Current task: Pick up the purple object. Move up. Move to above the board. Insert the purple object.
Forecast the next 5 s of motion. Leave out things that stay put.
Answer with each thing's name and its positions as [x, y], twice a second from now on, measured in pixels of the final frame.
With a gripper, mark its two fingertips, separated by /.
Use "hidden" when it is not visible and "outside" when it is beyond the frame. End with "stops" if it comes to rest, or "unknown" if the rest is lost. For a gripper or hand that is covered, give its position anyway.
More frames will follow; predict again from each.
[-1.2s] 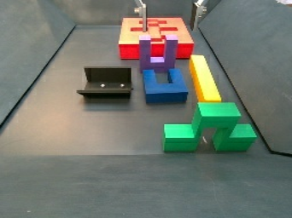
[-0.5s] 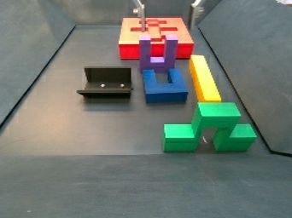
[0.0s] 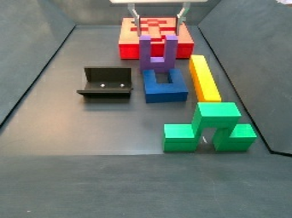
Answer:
purple U-shaped block: [158, 54] [158, 54] [158, 54] [158, 54] [158, 54] [161, 53] [160, 52] [164, 52] [167, 52] [167, 32] hidden
gripper: [140, 34]/[174, 34] [142, 32]/[174, 31] [150, 32]/[181, 32] [152, 36]/[182, 36] [158, 43]/[188, 44] [166, 46]/[179, 47] [165, 45]/[178, 46] [169, 46]/[182, 46] [172, 45]/[185, 45] [173, 18]/[187, 19] outside

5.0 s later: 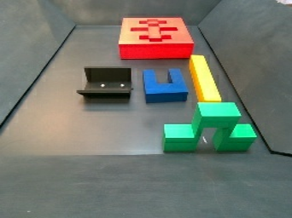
purple U-shaped block: hidden hidden hidden hidden [155, 1] [154, 3] [153, 6] [153, 7] [153, 8] [154, 9] [154, 14]
gripper: outside outside outside outside outside outside outside outside outside [157, 1]/[168, 0] [157, 7]/[167, 6]

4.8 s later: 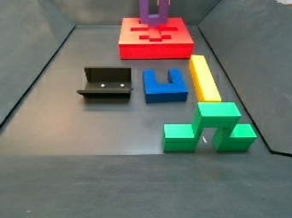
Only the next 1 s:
purple U-shaped block: [154, 11] [154, 19] [154, 20]
gripper: [157, 3]/[168, 2] [158, 12]/[168, 12] [158, 13]/[168, 14]

